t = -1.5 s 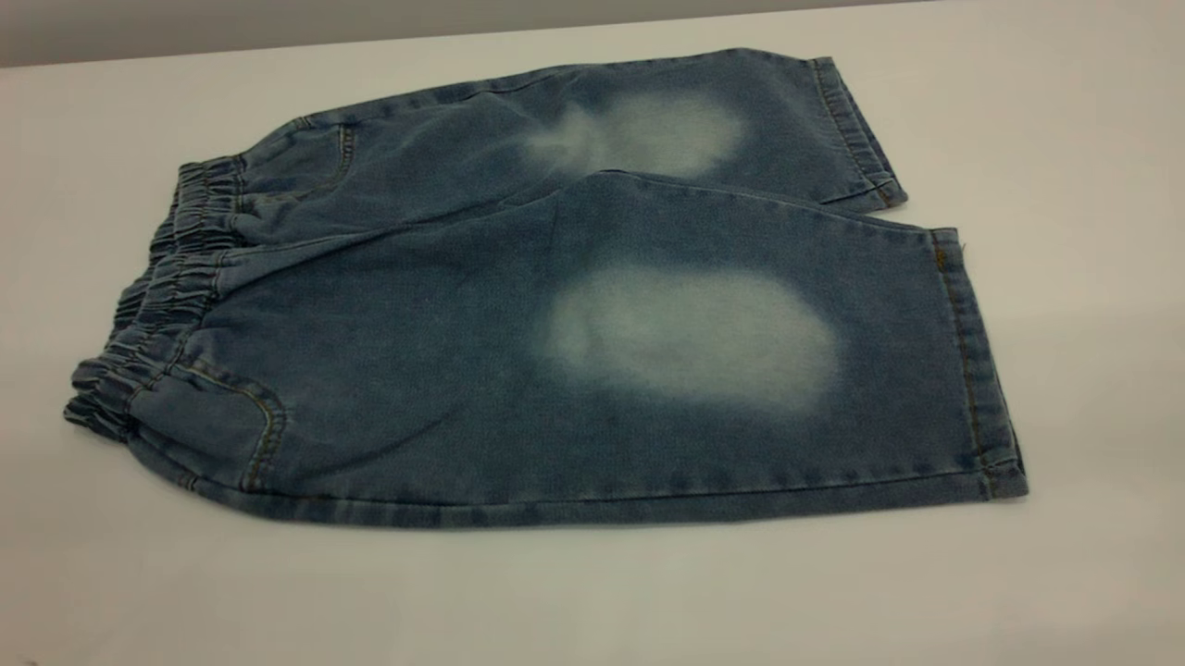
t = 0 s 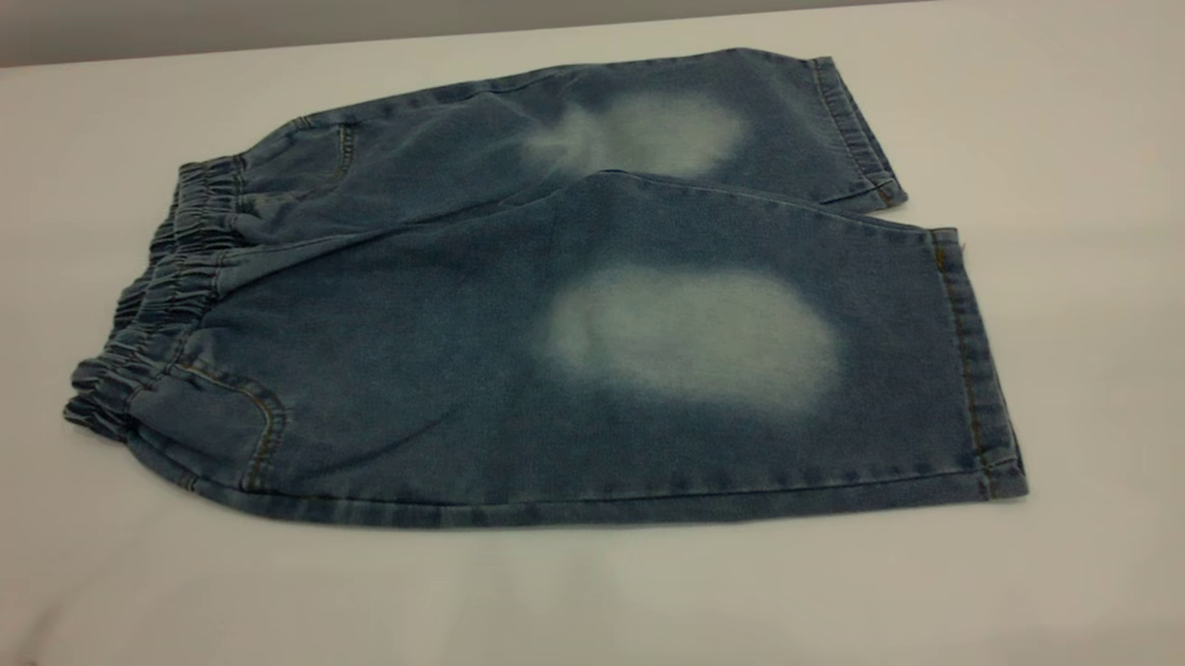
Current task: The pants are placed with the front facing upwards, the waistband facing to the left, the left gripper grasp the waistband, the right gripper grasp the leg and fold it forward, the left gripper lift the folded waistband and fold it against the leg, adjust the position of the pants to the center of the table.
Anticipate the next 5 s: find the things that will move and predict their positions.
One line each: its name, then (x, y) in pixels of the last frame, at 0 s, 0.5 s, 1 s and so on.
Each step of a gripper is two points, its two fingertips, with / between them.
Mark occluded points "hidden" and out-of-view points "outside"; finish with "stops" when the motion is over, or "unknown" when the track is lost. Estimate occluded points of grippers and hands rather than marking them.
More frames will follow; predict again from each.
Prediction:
left gripper: outside outside outside (34, 328)/(10, 406) (82, 339)/(32, 420) (121, 346)/(52, 429) (126, 343)/(59, 424) (124, 358)/(58, 434) (129, 351)/(67, 426) (148, 342)/(95, 423) (156, 381)/(113, 444)

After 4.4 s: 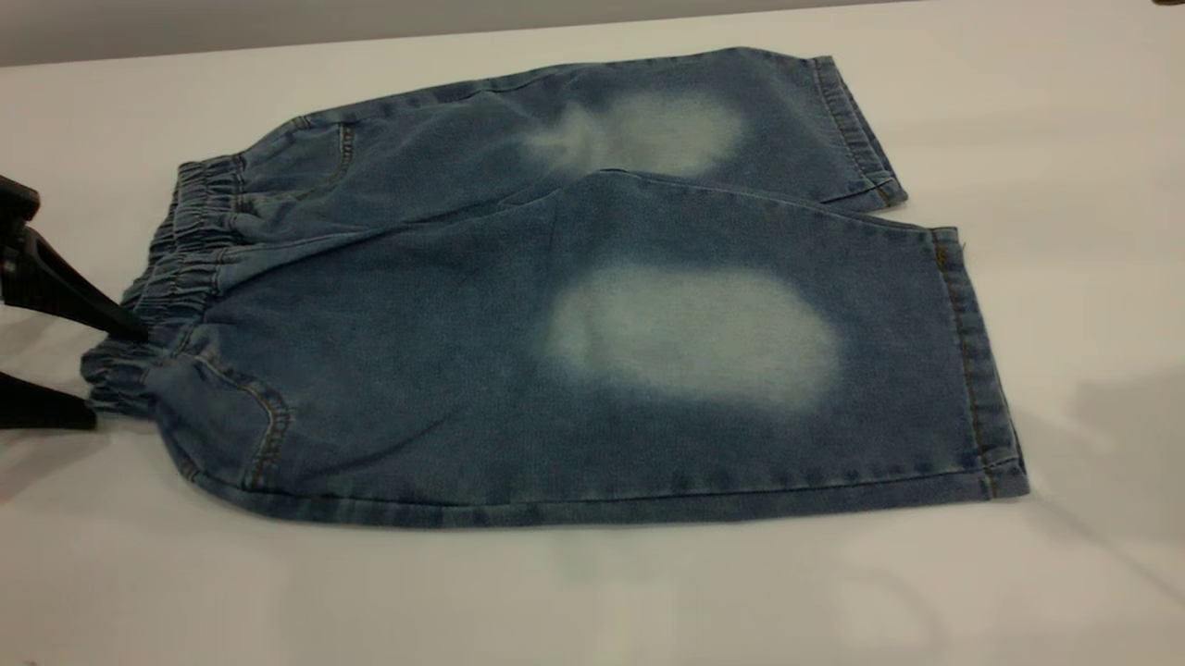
blue denim pants: (567, 300) (564, 302) (556, 304) (549, 306) stops
left gripper: (146, 335)/(93, 418) (157, 388)/(113, 452) (149, 332)/(114, 382) (141, 276)/(114, 311) (137, 233)/(116, 258) (141, 231)/(121, 259) (143, 231)/(122, 259) (143, 231)/(122, 259) (143, 231)/(123, 259) (144, 231)/(124, 259) (160, 237)/(138, 267)
right gripper: (1157, 0)/(1183, 43) (1153, 5)/(1183, 48) (1099, 86)/(1148, 129) (1045, 166)/(1112, 210) (995, 275)/(1077, 320) (955, 441)/(1037, 491) (911, 492)/(987, 549) (883, 503)/(952, 563) (873, 505)/(927, 557) (867, 490)/(898, 522) (904, 377)/(935, 409)

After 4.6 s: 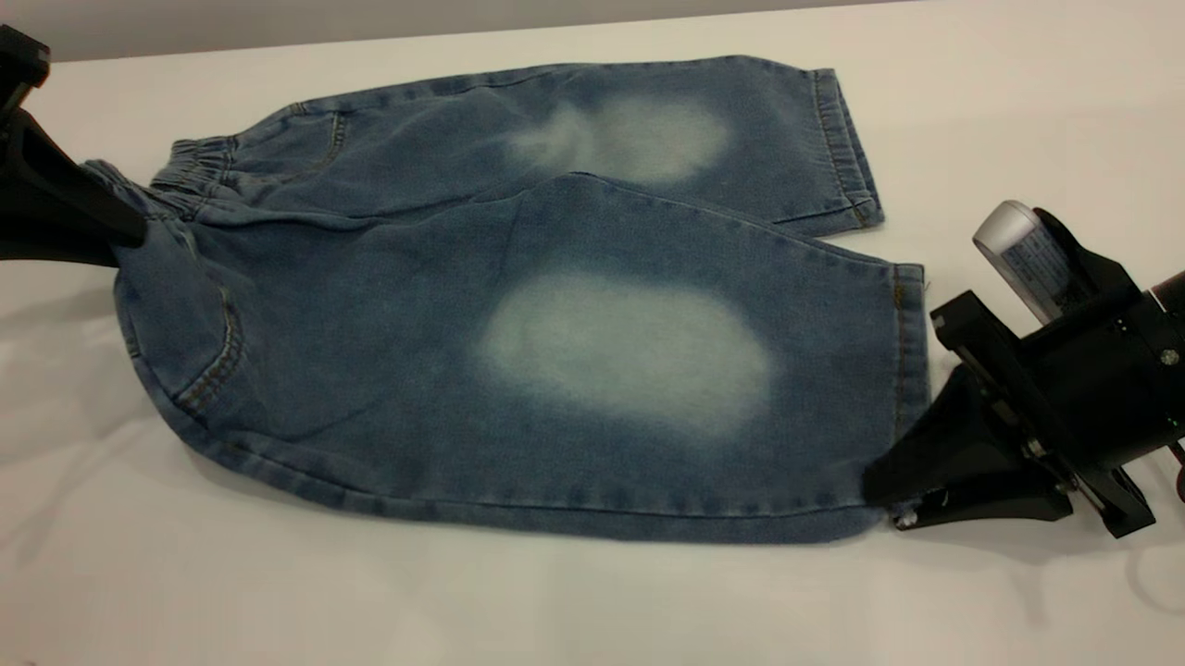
blue denim pants: (544, 305) (548, 299) (568, 313) (595, 335) (554, 270) (513, 205) (490, 169) (494, 172) (502, 174) (512, 187) (489, 200)
left gripper: (144, 231)/(124, 259) (162, 238)/(140, 268) (157, 253)/(135, 286) (124, 261)/(103, 298) (112, 196)/(97, 234) (101, 131)/(92, 170) (105, 126)/(99, 162) (118, 156)/(110, 188) (119, 113)/(98, 165) (129, 105)/(82, 198) (79, 123)/(27, 218)
right gripper: (866, 488)/(894, 518) (909, 362)/(941, 394) (1016, 278)/(1041, 312) (1178, 261)/(1183, 296) outside outside outside outside outside outside (723, 0)/(788, 6)

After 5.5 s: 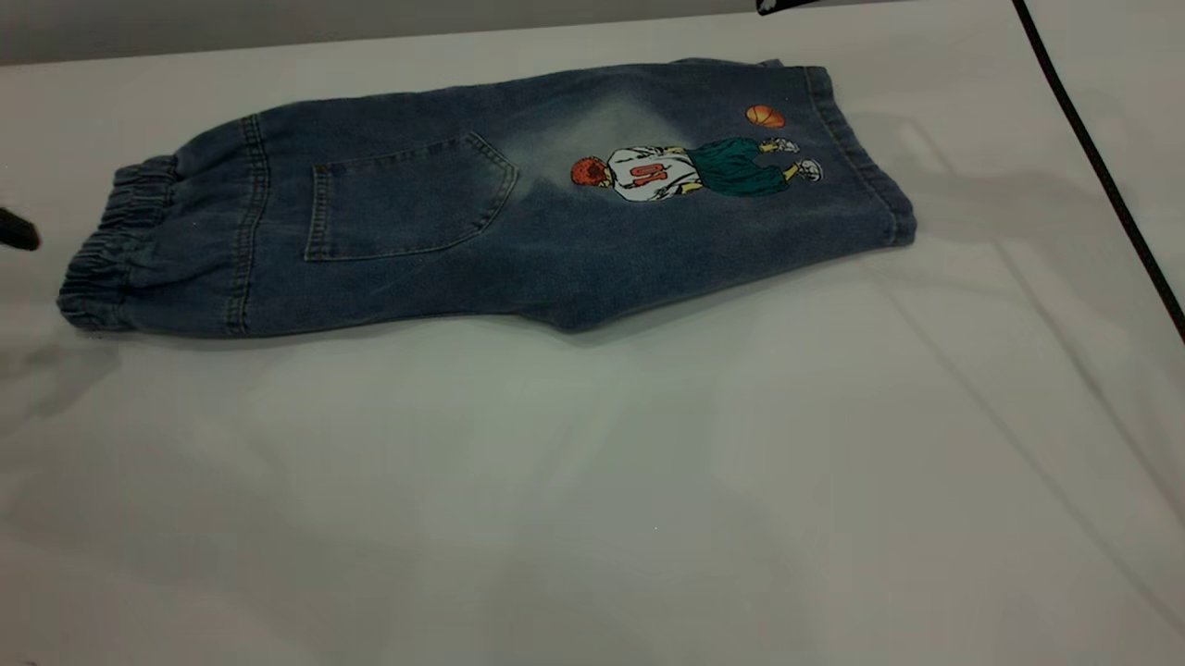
blue denim pants: (489, 200) (489, 200) (489, 200) (498, 196) (493, 198) (487, 203) (486, 207) (477, 209) (435, 237) (442, 240) (451, 245)
left gripper: (37, 239)/(0, 335) (96, 256)/(43, 349) (114, 259)/(80, 351) (152, 231)/(140, 318) (148, 260)/(140, 315) (135, 274)/(123, 303) (109, 185)/(90, 207) (67, 37)/(46, 59) outside outside outside
right gripper: (693, 0)/(761, 7) (696, 0)/(765, 7) (694, 0)/(763, 11) (693, 0)/(763, 13) (675, 0)/(748, 16) (584, 30)/(661, 62) (445, 118)/(528, 160) (365, 214)/(454, 238) (257, 311)/(355, 311) (370, 265)/(467, 274) (481, 263)/(573, 258)

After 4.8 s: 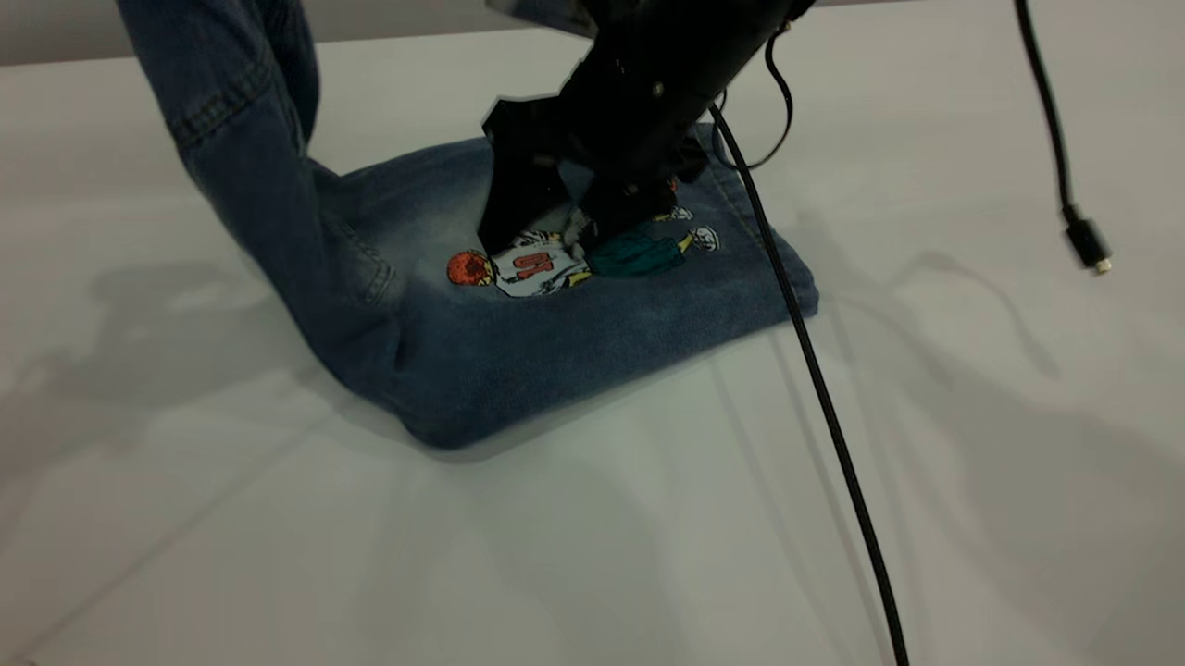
blue denim pants: (444, 240) (464, 255) (485, 261) (507, 266) (522, 271) (529, 277) (536, 283) (537, 283) (537, 283) (539, 284) (567, 295)
right gripper: (489, 246)/(580, 242) (467, 296)/(559, 289) outside outside outside outside outside outside (498, 248)/(570, 196) (513, 308)/(583, 257) (540, 317)/(623, 270)

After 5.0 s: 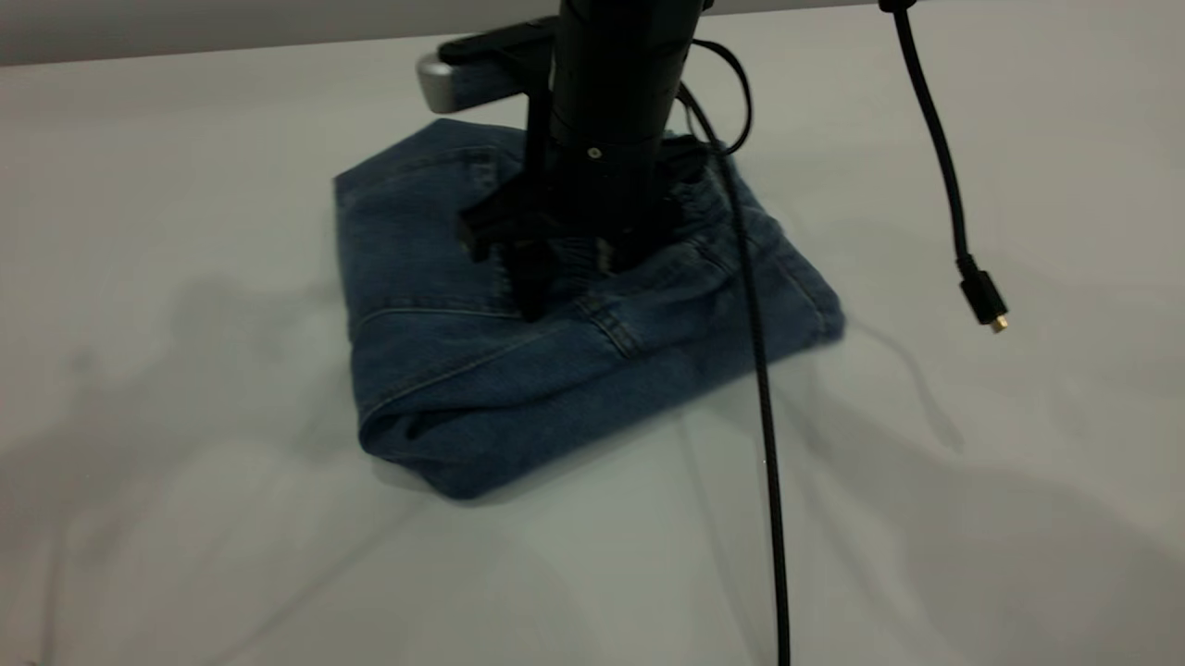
blue denim pants: (559, 294) (657, 305) (651, 302) stops
right gripper: (531, 316)/(613, 268) (629, 322)/(735, 285) (619, 222)/(724, 188) (611, 150)/(717, 118) outside outside outside outside outside outside outside

